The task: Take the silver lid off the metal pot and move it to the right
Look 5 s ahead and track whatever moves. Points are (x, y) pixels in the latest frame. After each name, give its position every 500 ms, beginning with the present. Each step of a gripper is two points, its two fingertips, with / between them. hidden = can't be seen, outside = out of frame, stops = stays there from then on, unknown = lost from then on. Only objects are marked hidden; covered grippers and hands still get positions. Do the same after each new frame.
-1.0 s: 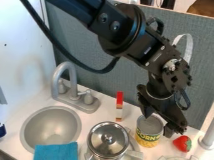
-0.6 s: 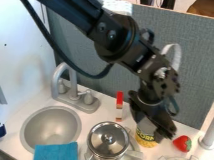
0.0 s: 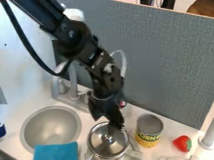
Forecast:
silver pot lid: (108, 140) (108, 140) (108, 140) (108, 140) (108, 140) (111, 137) (135, 136) (165, 153) (177, 159) hidden hidden
black robot gripper: (96, 120)/(111, 134) (91, 128)/(105, 141) (96, 133)/(111, 147) (98, 135)/(112, 149) (101, 138)/(110, 147) (106, 138)/(111, 144) (130, 139)/(136, 143) (160, 156)/(166, 157) outside outside outside

